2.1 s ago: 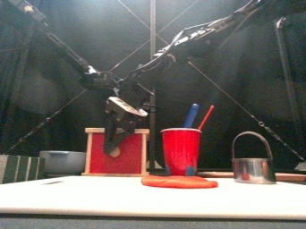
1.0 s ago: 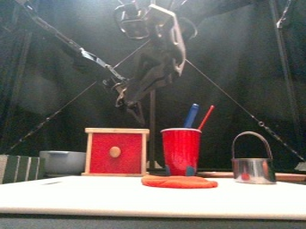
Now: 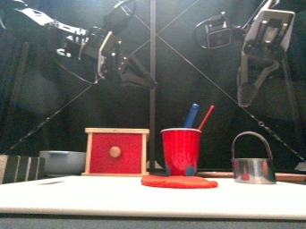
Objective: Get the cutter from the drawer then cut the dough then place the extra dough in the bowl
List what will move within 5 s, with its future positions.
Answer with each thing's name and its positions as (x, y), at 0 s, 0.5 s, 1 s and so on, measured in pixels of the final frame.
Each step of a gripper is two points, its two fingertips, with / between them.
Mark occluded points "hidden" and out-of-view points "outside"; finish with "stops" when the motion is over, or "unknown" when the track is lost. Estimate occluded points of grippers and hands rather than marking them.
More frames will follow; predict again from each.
round metal cutter with handle: (253, 163) (253, 163) (253, 163) (253, 163) (250, 162) (227, 156) (198, 149) (180, 147) (177, 153) (175, 155) (175, 155)
robot's left gripper: (149, 75)/(151, 73) (144, 76)/(146, 70) (149, 76)/(149, 70) (145, 81)/(145, 76) (134, 87)/(133, 82) (132, 98)/(132, 93) (121, 104)/(120, 100) (113, 103)/(112, 99) stops
robot's right gripper: (239, 96)/(238, 98) (246, 97)/(242, 106) (245, 106)/(241, 116) (246, 115)/(240, 127) (240, 140)/(238, 144) (219, 112)/(219, 116) (182, 103)/(182, 109) (172, 116)/(172, 121) (169, 123)/(169, 127) (169, 128)/(169, 131) (167, 122)/(167, 133)

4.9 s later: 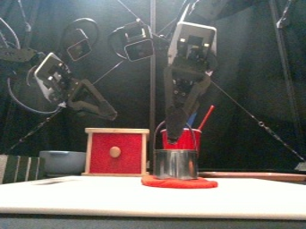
robot's left gripper: (112, 104)/(110, 100) (117, 97)/(116, 91) (130, 90)/(127, 80) (150, 99)/(150, 80) (145, 111)/(145, 96) (153, 123)/(155, 112) (152, 128)/(155, 119) (153, 128)/(156, 118) (152, 130)/(154, 123) (149, 134)/(149, 130) (143, 157)/(140, 155)
robot's right gripper: (168, 124)/(169, 134) (158, 77)/(160, 100) (191, 65)/(177, 91) (211, 82)/(194, 104) (203, 101)/(191, 120) (199, 110)/(189, 128) (195, 116)/(187, 133) (194, 123)/(188, 133) (195, 128)/(190, 136) (195, 133)/(191, 139) (203, 153)/(197, 157)

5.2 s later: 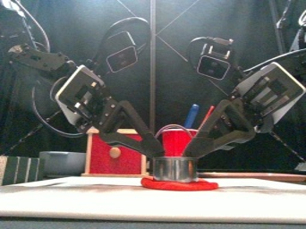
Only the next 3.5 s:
robot's left gripper: (143, 159)/(140, 158) (140, 164)/(137, 164) (144, 160)/(140, 159) (150, 143)/(146, 134) (155, 115)/(154, 101) (145, 111)/(141, 97) (130, 126)/(124, 117) (122, 132)/(116, 125)
robot's right gripper: (204, 159)/(198, 162) (201, 158)/(195, 161) (199, 156)/(193, 160) (195, 147)/(186, 154) (195, 121)/(183, 134) (180, 124)/(173, 136) (177, 111)/(171, 128) (174, 113)/(170, 129)

